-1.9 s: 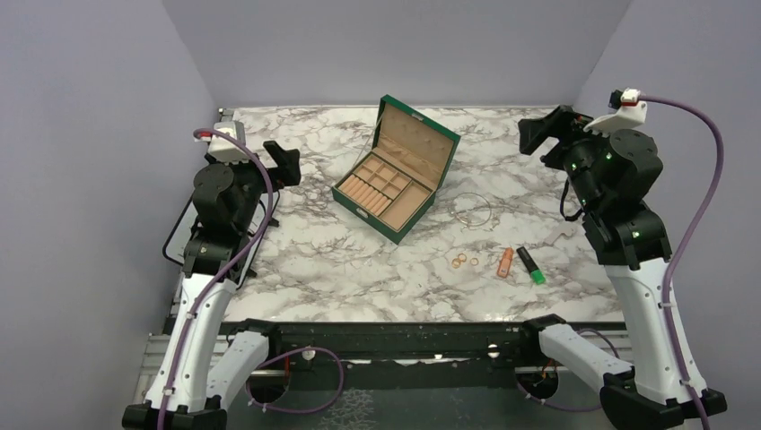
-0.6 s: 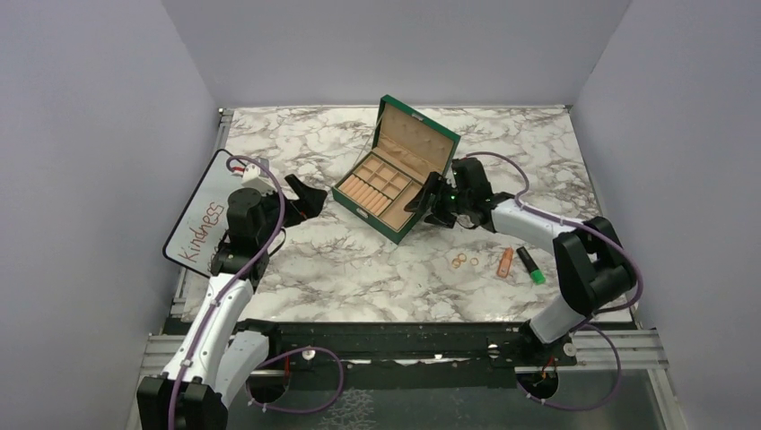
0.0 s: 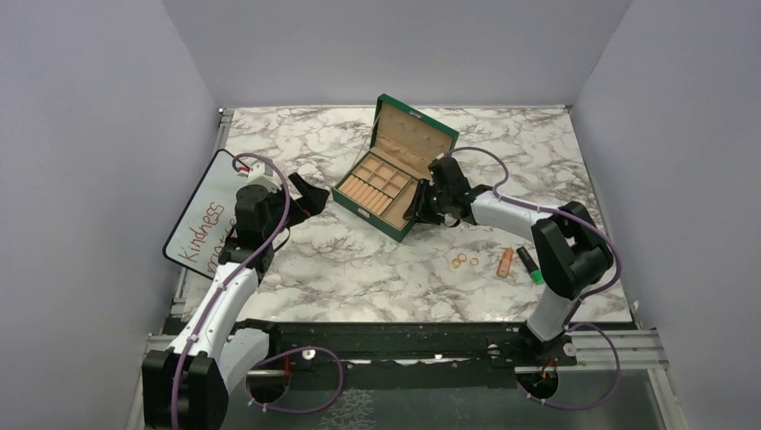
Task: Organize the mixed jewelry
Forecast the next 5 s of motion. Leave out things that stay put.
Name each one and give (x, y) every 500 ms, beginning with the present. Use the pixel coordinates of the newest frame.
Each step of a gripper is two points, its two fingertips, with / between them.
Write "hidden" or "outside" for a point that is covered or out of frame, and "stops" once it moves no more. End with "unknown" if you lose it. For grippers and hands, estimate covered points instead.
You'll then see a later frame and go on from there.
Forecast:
green jewelry box: (395, 169) (379, 182) stops
small gold ring: (461, 258) (461, 258) (461, 258) (461, 258) (461, 258) (461, 258) (461, 258) (460, 258) (456, 248) (443, 239) (440, 238)
robot's left gripper: (302, 201)/(327, 191) (303, 205)/(329, 193) (305, 214)/(331, 201) (300, 203)/(327, 192) (306, 203)/(331, 193) (309, 201)/(334, 192) (310, 201)/(335, 192) (315, 201)/(339, 193) (384, 211)/(407, 210) (433, 236)/(442, 234) (439, 236)/(439, 236)
robot's right gripper: (407, 216)/(416, 219) (410, 222)/(417, 221) (406, 217)/(422, 212) (453, 219)/(468, 222) (467, 249)/(476, 251) (466, 255)/(471, 258) (464, 255)/(469, 258) (467, 256)/(467, 256) (464, 244)/(464, 244) (441, 234)/(441, 234) (440, 236)/(440, 236)

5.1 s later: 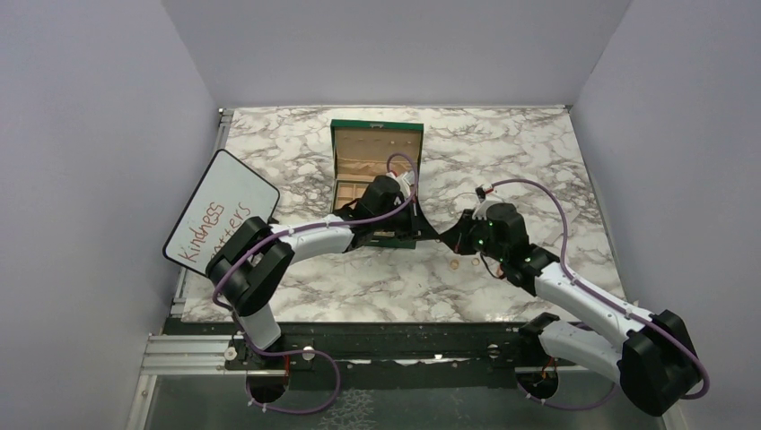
small gold ring: (440, 238) (435, 222) (439, 198) (440, 192) (438, 195) (435, 194) (420, 201) (389, 211) (386, 216) (382, 220) (380, 222)
robot's left gripper: (439, 236)/(439, 236) (434, 222)/(434, 222) (440, 192)/(440, 192) (439, 189)/(439, 189) (437, 191)/(437, 191) (435, 194)/(435, 193) (396, 205)/(402, 191) (332, 177)/(357, 169) (299, 177)/(330, 175) (294, 179)/(326, 178) (293, 180)/(325, 179)
robot's right gripper: (440, 236)/(440, 236) (439, 223)/(454, 226) (439, 196)/(441, 206) (442, 190)/(440, 197) (443, 190)/(442, 194) (440, 192)/(440, 193) (425, 196)/(425, 197) (396, 208)/(397, 209) (380, 215)/(380, 215) (380, 220)/(380, 220) (378, 221)/(379, 221)

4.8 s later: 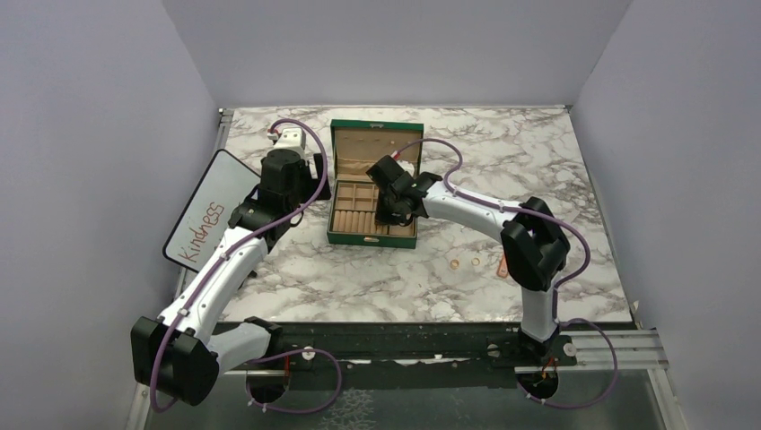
robot's left gripper: (294, 180)/(326, 179) (293, 180)/(325, 179) (293, 181)/(325, 179) (293, 181)/(325, 180) (293, 182)/(325, 180) (293, 182)/(326, 180) (297, 183)/(328, 181) (300, 182)/(331, 181) (302, 183)/(333, 182) (303, 183)/(334, 182) (318, 183)/(347, 183)
robot's right gripper: (379, 222)/(379, 222) (377, 222)/(378, 222) (372, 219)/(381, 221) (402, 207)/(413, 210) (414, 223)/(425, 224) (424, 216)/(430, 216) (441, 218)/(452, 222) (470, 251)/(479, 255) (480, 259)/(485, 261) (477, 256)/(482, 257) (477, 254)/(477, 254)

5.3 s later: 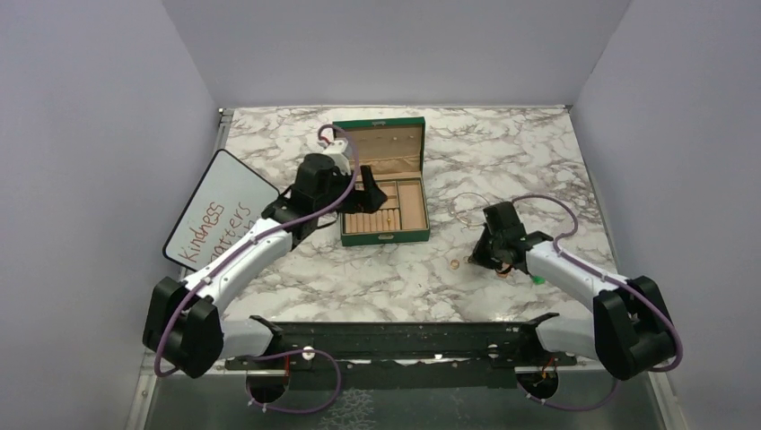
small gold ring: (467, 261) (451, 250) (443, 246) (442, 243) (442, 238) (440, 223) (439, 213) stops
robot's left gripper: (361, 196)/(387, 197) (418, 220)/(437, 218) (431, 234)/(444, 230) (438, 237)/(444, 235) (441, 234)/(441, 234) (441, 215)/(441, 215) stops
robot's right gripper: (471, 259)/(471, 259) (454, 246)/(454, 246) (446, 244)/(446, 244) (444, 241)/(444, 241) (442, 238)/(447, 247) (442, 222)/(446, 233) (442, 207)/(442, 210) (444, 212)/(443, 213) stops

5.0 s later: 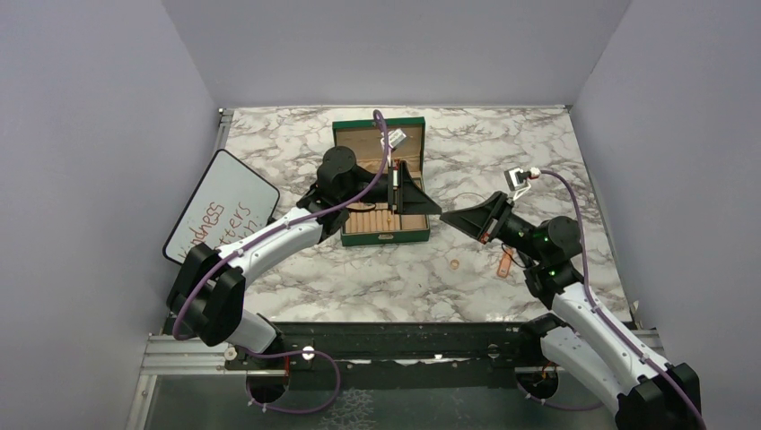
small gold ring: (440, 216) (435, 217) (423, 209) (387, 213) (381, 223) (383, 224) (383, 223) hidden (384, 221) stops
robot's left gripper: (442, 210)/(442, 210) (419, 203)/(425, 198) (352, 183)/(373, 176) (325, 187)/(352, 184) stops
robot's right gripper: (442, 214)/(442, 214) (441, 215)/(441, 215) (427, 207)/(427, 207) (386, 211)/(386, 211) (379, 222)/(379, 222) (381, 218)/(381, 218) (385, 219)/(385, 219) (384, 221)/(384, 221) (379, 221)/(384, 221) (387, 202)/(399, 204) (451, 239)/(464, 243)

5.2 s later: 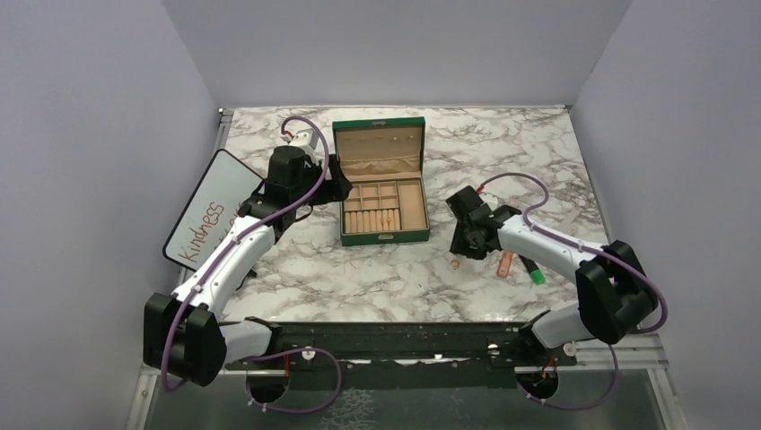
small gold ring: (454, 264) (454, 264) (454, 264) (448, 258) (441, 251) (437, 244) (434, 243) (434, 249) (434, 253) stops
robot's left gripper: (325, 187)/(351, 185) (326, 189)/(352, 187) (327, 190)/(353, 187) (336, 190)/(361, 188) (390, 215)/(412, 219) (389, 214)/(412, 215) (384, 212)/(408, 216) stops
robot's right gripper: (456, 251)/(467, 254) (450, 256)/(463, 259) (452, 258)/(459, 260) (450, 249)/(457, 251) (440, 240)/(446, 244) (436, 240)/(443, 243) (434, 239)/(438, 240) (434, 242)/(438, 242) (437, 251)/(439, 251) stops

